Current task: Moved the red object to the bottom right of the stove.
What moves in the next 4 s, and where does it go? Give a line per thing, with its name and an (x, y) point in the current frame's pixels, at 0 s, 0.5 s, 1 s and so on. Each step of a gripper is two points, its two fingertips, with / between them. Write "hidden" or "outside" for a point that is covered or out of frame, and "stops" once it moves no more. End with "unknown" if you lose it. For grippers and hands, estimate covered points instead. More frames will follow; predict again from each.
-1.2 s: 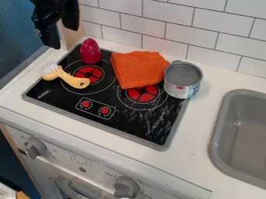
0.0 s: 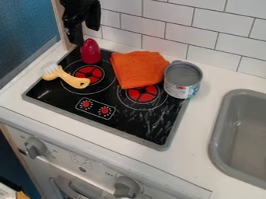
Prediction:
red egg-shaped toy: (91, 52) (91, 52) (91, 52) (99, 55) (107, 58) (123, 79) (137, 103) (142, 108) (143, 109)
black robot gripper: (79, 44)/(95, 30) (84, 55)/(100, 42) (88, 59)/(102, 48) (95, 63)/(110, 50) (102, 67)/(119, 53) (117, 89)/(137, 73) (131, 112)/(152, 97) (136, 120)/(158, 102) (137, 126)/(162, 107)

